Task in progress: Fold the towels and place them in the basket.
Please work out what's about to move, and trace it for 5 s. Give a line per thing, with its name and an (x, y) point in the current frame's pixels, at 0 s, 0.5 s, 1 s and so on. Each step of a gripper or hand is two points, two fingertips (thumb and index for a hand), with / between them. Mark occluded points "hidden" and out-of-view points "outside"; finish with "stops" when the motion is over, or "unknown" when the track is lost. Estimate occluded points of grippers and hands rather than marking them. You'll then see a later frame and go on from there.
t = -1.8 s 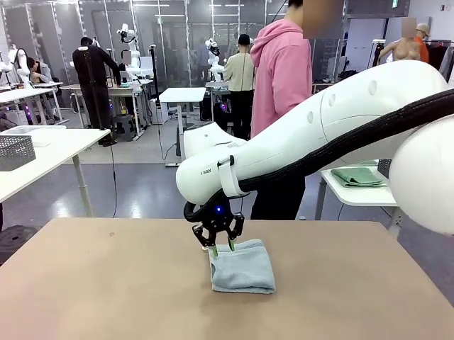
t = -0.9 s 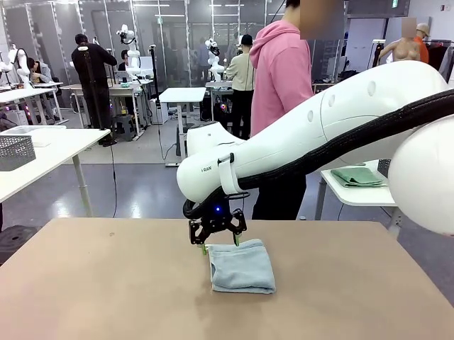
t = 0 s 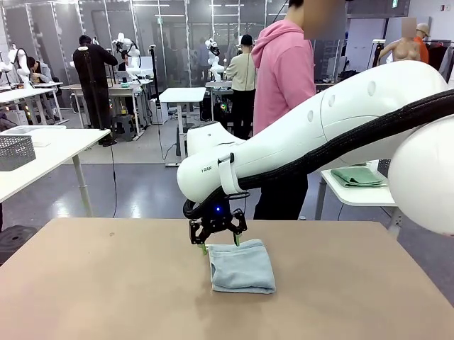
light blue towel: (242, 267) (242, 267) (242, 267) (242, 267) (242, 267) (242, 267) (238, 267) (233, 266) (228, 266) (232, 266) (258, 267)
green towel: (351, 160) (345, 158) hidden hidden (331, 149) (333, 152) hidden hidden hidden (343, 161) hidden
hand on the left: outside outside outside (322, 153)/(321, 160) (326, 151)/(324, 159) (340, 147)/(340, 153) outside outside (335, 137)/(340, 144) outside (370, 172)/(372, 179)
robot's right gripper: (236, 245)/(206, 252) (245, 238)/(213, 242) (287, 255)/(258, 246) (289, 265)/(266, 252) (281, 273)/(261, 257) (275, 276)/(256, 258) (256, 270)/(251, 266) (249, 268)/(247, 267) (247, 269)/(245, 268) (247, 268)/(245, 267) (273, 268)/(272, 267)

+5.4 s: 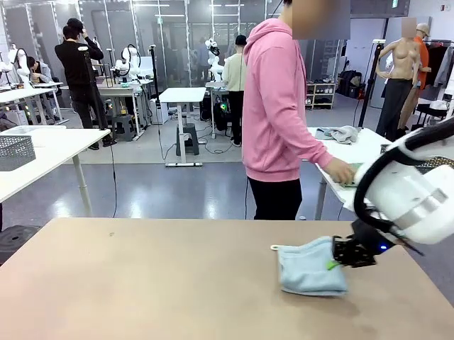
light blue towel: (311, 268) (355, 273) (360, 279) stops
light blue towel: (326, 133) (326, 133) (326, 133) (332, 121) (339, 105) (336, 98) (291, 125) (247, 152) (225, 171) (210, 189) (204, 189)
hand on the left: (355, 172)/(353, 181) (270, 192)/(273, 197) (289, 187)/(293, 189) (292, 184)/(296, 186) (290, 182)/(294, 184) (284, 177)/(288, 180) (261, 161)/(265, 165) (238, 146)/(242, 150) (214, 150)/(217, 156) (189, 160)/(192, 167) (145, 145)/(143, 159)
hand on the right: outside outside (324, 127)/(331, 125) (331, 114)/(338, 110) (338, 96)/(346, 92) (336, 85)/(343, 80) (292, 98)/(297, 100) (248, 112)/(251, 119) (237, 131)/(237, 140) (235, 151)/(232, 160) (250, 143)/(245, 155)
robot's right gripper: (326, 268)/(324, 267) (377, 272)/(372, 271) (400, 269)/(373, 263) (407, 264)/(375, 260) (410, 264)/(376, 260) (410, 264)/(376, 260) (413, 253)/(379, 248) outside outside outside outside

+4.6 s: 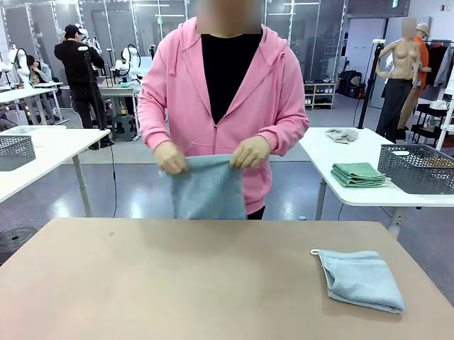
light blue towel: (207, 193) (203, 206) (199, 293) (203, 284) stops
hand on the left: (184, 161)/(187, 169) (148, 160)/(146, 174) (159, 234)/(157, 248) (162, 226)/(159, 238) (161, 218)/(156, 227) (172, 217)/(167, 224) (203, 219)/(198, 225) (242, 205)/(235, 210) (274, 189)/(279, 191) (261, 191)/(267, 193) (292, 173)/(298, 174)
hand on the right: (235, 155)/(231, 164) (251, 160)/(247, 172) (253, 245)/(256, 257) (256, 228)/(259, 238) (258, 210)/(266, 220) (259, 188)/(262, 196) (260, 180)/(261, 186) (291, 159)/(295, 163) (305, 140)/(312, 142) (326, 140)/(334, 138) (331, 121)/(337, 124)
robot's left gripper: outside outside outside outside outside outside outside (41, 217)/(45, 179) (65, 269)/(75, 225) (65, 265)/(75, 222) (91, 296)/(105, 255)
robot's right gripper: outside outside outside outside outside outside outside (402, 215)/(404, 253) (362, 236)/(368, 277) (362, 236)/(369, 276) (322, 259)/(331, 300)

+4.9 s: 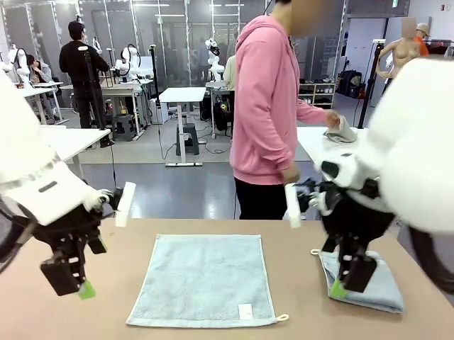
light blue towel: (205, 283) (205, 283) (205, 283) (205, 283) (205, 283) (205, 283) (205, 283) (205, 283) (205, 283) (204, 281) (200, 275)
light gray towel: (340, 130) (331, 124) (329, 131) (330, 131) (330, 140) (344, 134) (350, 146) (338, 153) (334, 151) (335, 151) hidden
hand on the left: (284, 183)/(291, 184) (325, 129)/(326, 135) (339, 108)/(340, 113) (346, 104)/(349, 109) (338, 123)/(339, 129) (368, 112)/(367, 121) (354, 138)/(351, 145) (325, 147)/(321, 157) (350, 140)/(342, 149) (350, 151)/(355, 155) (351, 151)/(359, 154)
hand on the right: (332, 125)/(338, 127) (327, 106)/(331, 109) outside (337, 101)/(342, 103) outside (340, 96)/(348, 95) outside outside outside outside outside
robot's left gripper: (86, 291)/(99, 249) (114, 307)/(126, 268) (132, 325)/(142, 288) (133, 329)/(141, 293) (135, 336)/(142, 300) outside/(145, 306) outside/(145, 306) (140, 331)/(143, 319) (141, 327)/(143, 315) (142, 319)/(142, 318) (146, 289)/(146, 288)
robot's right gripper: (333, 251)/(342, 292) (294, 292)/(306, 333) (277, 303)/outside (269, 302)/outside (264, 301)/(272, 338) (263, 303)/(271, 339) (261, 304)/(267, 339) (265, 319)/(267, 330) (265, 316)/(267, 327) (265, 317)/(265, 318) (256, 292)/(256, 294)

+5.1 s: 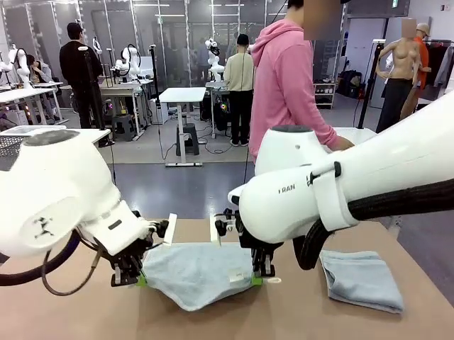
light blue towel: (199, 273) (198, 264) (198, 262) (198, 262) (199, 263) (200, 264) (200, 263) (200, 261) stops
light gray towel: hidden hidden (336, 149) (335, 148) hidden hidden hidden hidden hidden hidden (358, 158)
hand on the left: (351, 149)/(358, 152) outside (337, 147)/(333, 155) (334, 147)/(328, 156) (331, 149)/(325, 156) (327, 151)/(321, 157) (325, 152)/(319, 157) outside outside outside (360, 161)/(371, 160)
robot's left gripper: (144, 283)/(144, 282) (139, 251)/(139, 250) (143, 235)/(143, 235) (145, 234)/(145, 233) (153, 237)/(153, 237) (155, 241)/(155, 241) (152, 243)/(152, 243) (154, 239)/(154, 238) (155, 243)/(155, 235) (153, 239)/(152, 230) (154, 229)/(141, 219)
robot's right gripper: (256, 284)/(256, 286) (250, 249)/(251, 251) (243, 236)/(243, 237) (242, 236)/(242, 237) (249, 237)/(249, 238) (248, 236)/(248, 237) (250, 240)/(250, 241) (249, 238)/(248, 239) (251, 231)/(248, 240) (250, 224)/(246, 235) (257, 217)/(242, 226)

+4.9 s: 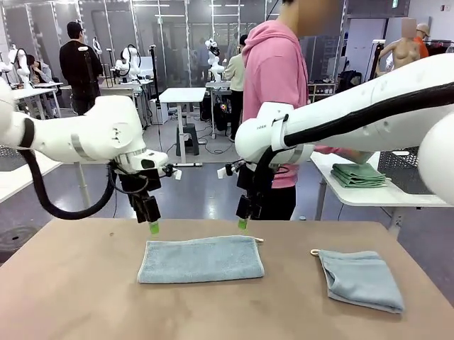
light blue towel: (202, 260) (202, 260) (202, 260) (202, 260) (202, 260) (202, 260) (202, 260) (202, 260) (204, 260) (204, 260) (228, 260)
light gray towel: (357, 156) (363, 167) (364, 169) (364, 169) (364, 169) hidden hidden hidden hidden hidden hidden
hand on the left: (358, 159)/(369, 157) (368, 172)/(380, 171) outside outside outside outside outside outside outside outside outside
robot's left gripper: (153, 232)/(144, 221) (123, 201)/(100, 192) (47, 176)/(15, 167) (36, 176)/(3, 167) (35, 169)/(4, 159) outside outside stops
robot's right gripper: (255, 216)/(243, 227) (267, 225)/(245, 233) (279, 238)/(254, 246) (280, 241)/(256, 249) (280, 241)/(256, 249) (281, 249)/(253, 253) (276, 255)/(248, 257) (264, 261)/(247, 262) (258, 258)/(246, 259) (250, 258)/(248, 258) (264, 259)/(263, 260)

